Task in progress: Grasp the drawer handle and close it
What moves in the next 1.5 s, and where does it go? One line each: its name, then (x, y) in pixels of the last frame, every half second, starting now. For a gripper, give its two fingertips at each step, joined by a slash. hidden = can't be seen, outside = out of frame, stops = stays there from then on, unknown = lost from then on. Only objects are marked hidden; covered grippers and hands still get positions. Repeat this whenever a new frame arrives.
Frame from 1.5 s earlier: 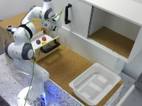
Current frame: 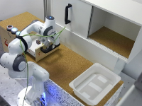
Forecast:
gripper: (54, 45)/(48, 40) (55, 49)/(49, 45) (55, 49)/(51, 46) (53, 47)/(52, 46)

